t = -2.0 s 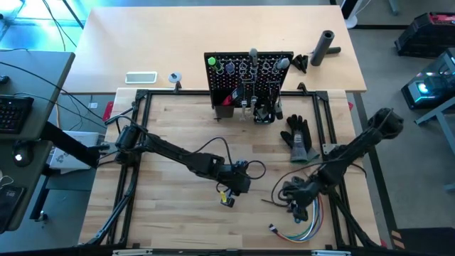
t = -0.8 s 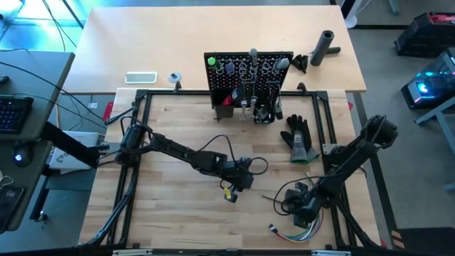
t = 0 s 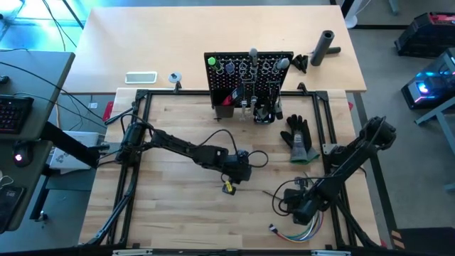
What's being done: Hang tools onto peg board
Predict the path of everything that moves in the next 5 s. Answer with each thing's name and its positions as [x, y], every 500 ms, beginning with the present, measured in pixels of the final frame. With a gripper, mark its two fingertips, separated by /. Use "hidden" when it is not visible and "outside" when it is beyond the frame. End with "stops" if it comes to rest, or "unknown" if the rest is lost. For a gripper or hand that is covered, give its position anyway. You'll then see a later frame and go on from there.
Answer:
blue cable coil with black zip tie: [293, 201] [291, 201] [282, 193] [271, 182] [261, 180] [260, 181] [261, 183] [261, 184] [262, 184] [264, 182] [267, 182]
robot's left gripper: [247, 175]/[246, 179] [246, 176]/[244, 179] [243, 169]/[242, 172] [232, 164]/[232, 168] [234, 173]/[233, 176] [235, 172]/[234, 176] [240, 172]/[239, 177] [245, 168]/[244, 173] [240, 166]/[238, 170] [236, 172]/[236, 172] [238, 173]/[238, 174]
robot's right gripper: [290, 204]/[290, 204] [290, 205]/[290, 205] [279, 194]/[280, 194] [265, 180]/[265, 179] [250, 176]/[250, 176] [242, 174]/[242, 174] [254, 178]/[253, 177] [265, 189]/[265, 184] [268, 191]/[268, 185] [266, 183]/[266, 178] [269, 185]/[271, 180]

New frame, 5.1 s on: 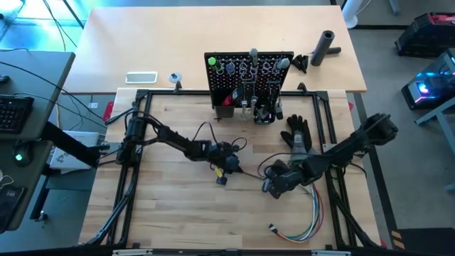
robot's left gripper: [239, 174]/[239, 174] [239, 176]/[239, 176] [241, 178]/[241, 178] [241, 178]/[241, 178] [242, 179]/[242, 179] [244, 178]/[244, 178] [244, 177]/[244, 177] [249, 174]/[248, 179] [258, 178]/[257, 182] [262, 181]/[260, 185] [262, 179]/[260, 182]
robot's right gripper: [270, 184]/[273, 180] [268, 184]/[272, 182] [267, 183]/[270, 182] [263, 183]/[266, 182] [261, 181]/[263, 177] [262, 182]/[263, 177] [262, 181]/[263, 175] [265, 184]/[267, 179] [272, 189]/[274, 184] stops

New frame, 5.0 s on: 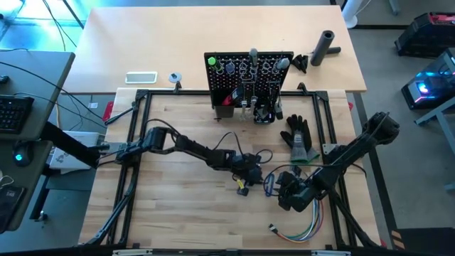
blue cable coil with black zip tie: [269, 185] [270, 182] [271, 178] [272, 176] [274, 174] [276, 174] [275, 174] [272, 173] [266, 174] [260, 174] [255, 171]
robot's left gripper: [262, 179]/[260, 182] [260, 179]/[260, 179] [262, 174]/[262, 174] [262, 172]/[262, 172] [265, 170]/[265, 170] [267, 171]/[267, 171] [267, 169]/[267, 169] [261, 163]/[261, 164] [254, 162]/[252, 170] stops
robot's right gripper: [273, 189]/[275, 184] [275, 191]/[278, 186] [278, 187]/[281, 184] [274, 182]/[279, 177] [273, 175]/[277, 172] [273, 174]/[276, 171] [271, 174]/[271, 174] [272, 171]/[272, 171] [265, 176]/[265, 175] [259, 176]/[259, 175] [256, 171]/[256, 171]

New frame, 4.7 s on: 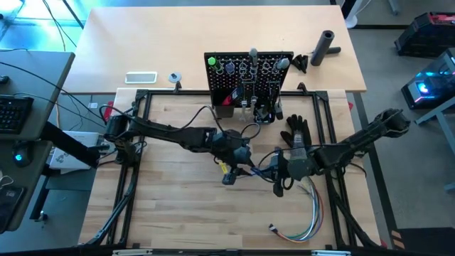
blue cable coil with black zip tie: [257, 173] [254, 170] [253, 167] [252, 163] [248, 152] [230, 116] [213, 95] [204, 89] [208, 88] [212, 89] [215, 90]
robot's left gripper: [254, 167]/[252, 175] [254, 164]/[252, 170] [255, 166]/[254, 169] [254, 167]/[253, 168] [244, 152]/[244, 153] [222, 110]/[222, 111] [207, 95]/[208, 96] [194, 92]/[195, 93] [202, 90]/[203, 91] [207, 90]/[208, 91] [211, 90]/[212, 91]
robot's right gripper: [257, 173]/[257, 173] [255, 171]/[255, 170] [254, 170]/[254, 170] [254, 170]/[255, 168] [260, 169]/[260, 162] [266, 166]/[268, 159] stops

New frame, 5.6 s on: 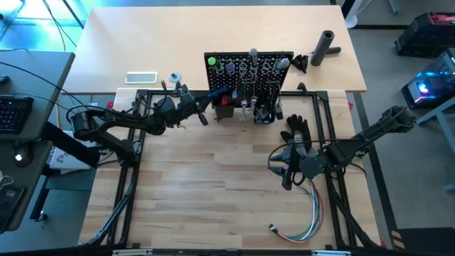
blue cable coil with black zip tie: [218, 92] [225, 96] [225, 101] stops
robot's left gripper: [214, 94]/[215, 95] [212, 93]/[215, 99] [199, 103]/[202, 112] [170, 139]/[165, 149] [170, 147]/[165, 157] [171, 148]/[166, 158] [173, 141]/[170, 151] [170, 128]/[170, 138] [166, 125]/[166, 137] [176, 123]/[176, 133] [178, 132]/[178, 142]
robot's right gripper: [267, 167]/[268, 160] [267, 167]/[268, 160] [268, 167]/[270, 160] [272, 167]/[274, 159] [274, 164]/[276, 158] [275, 164]/[277, 157] [280, 172]/[282, 165] [279, 163]/[280, 155] [297, 153]/[296, 145] [292, 155]/[292, 147] [289, 149]/[288, 142]

